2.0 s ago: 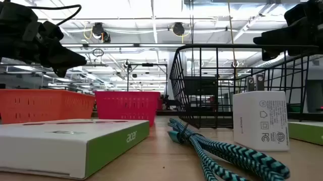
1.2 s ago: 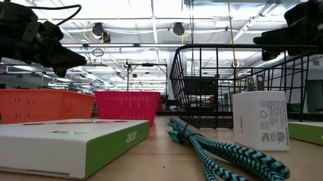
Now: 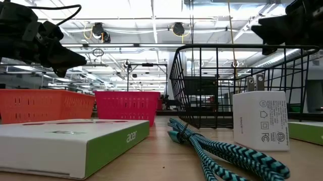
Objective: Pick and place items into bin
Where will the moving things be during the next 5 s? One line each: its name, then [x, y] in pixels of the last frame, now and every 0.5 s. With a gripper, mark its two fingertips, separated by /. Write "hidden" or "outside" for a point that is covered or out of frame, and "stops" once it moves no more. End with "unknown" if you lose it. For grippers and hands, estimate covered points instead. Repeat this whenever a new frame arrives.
robot's left gripper: [87, 63]/[85, 60] [87, 63]/[85, 60] [89, 53]/[87, 50] [90, 51]/[89, 48] [91, 53]/[90, 50] [91, 53]/[91, 50] [90, 58]/[90, 54] [91, 56]/[90, 53] [90, 60]/[90, 57] [90, 61]/[90, 57] [89, 54]/[88, 49]
robot's right gripper: [257, 34]/[251, 39] [272, 18]/[263, 26] [266, 24]/[258, 32] [272, 13]/[262, 23] outside outside outside outside outside outside outside

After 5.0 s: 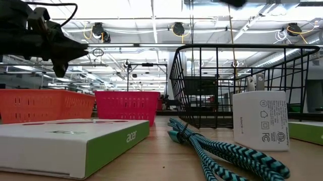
teal braided cable: [228, 152] [228, 152] [228, 152] [228, 152] [228, 152] [228, 152] [228, 152] [233, 149] [239, 144] [243, 131] [229, 86]
robot's right gripper: outside outside/[181, 29] [171, 41]/[176, 62] [187, 56]/[189, 73] [165, 71]/[173, 85] [149, 80]/[161, 89] [181, 121]/[191, 123] [179, 135]/[191, 137] [185, 150]/[190, 151] [172, 142]/[172, 142] [164, 77]/[164, 77]

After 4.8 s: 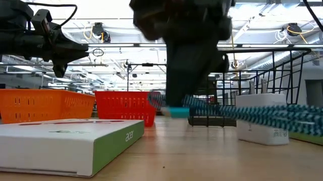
teal braided cable: [243, 114] [208, 45] [158, 15] [124, 6] [106, 5] [91, 5] [76, 5] [72, 8] [69, 10] [71, 14] [71, 20]
robot's left gripper: [89, 55]/[89, 51] [89, 55]/[89, 51] [84, 42]/[81, 37] outside outside [70, 13]/outside [79, 22]/outside [81, 17]/outside [87, 22]/[76, 5] [80, 13]/[80, 12] [81, 25]/[80, 24]
robot's right gripper: [173, 108]/[173, 108] [142, 27]/[142, 28] outside outside outside outside outside outside outside outside outside

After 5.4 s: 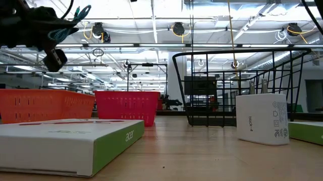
teal braided cable: [70, 26] [66, 53] [62, 60] [58, 68] [60, 88] stops
robot's left gripper: [77, 28]/[76, 26] [70, 66]/[69, 65] [64, 65]/[63, 63] [67, 70]/[62, 56] [69, 69]/[64, 51] [62, 27]/[47, 3] [53, 16]/outside outside [40, 5]/outside outside outside

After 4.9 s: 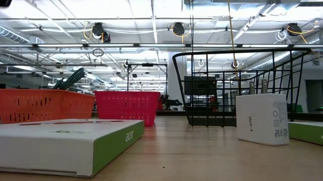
black and white braided cable: hidden hidden hidden hidden hidden hidden [38, 48] [43, 60] [51, 67] [60, 77] [52, 83]
robot's left gripper: outside outside outside outside outside outside/[2, 57] [70, 53]/[73, 51] [74, 59]/[78, 58] [73, 61]/[77, 60] [73, 61]/[77, 61] [61, 65]/[66, 64]

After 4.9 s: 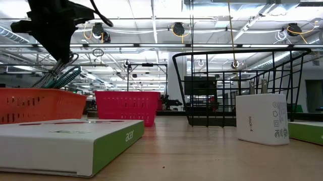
black and white braided cable: [48, 79] [65, 98] stops
white wall charger: [262, 118] [262, 118] [262, 118] [262, 118] [262, 118] [262, 118] [262, 118] [262, 118] [261, 118] [255, 118] [249, 118]
robot's left gripper: [63, 64]/[67, 64] [53, 66]/[64, 64] [68, 61]/[79, 56] outside outside outside outside stops
robot's right gripper: outside outside outside outside outside outside outside [254, 34]/[242, 44] [260, 69]/[249, 76] [264, 99]/[254, 103] [258, 104]/[251, 106]

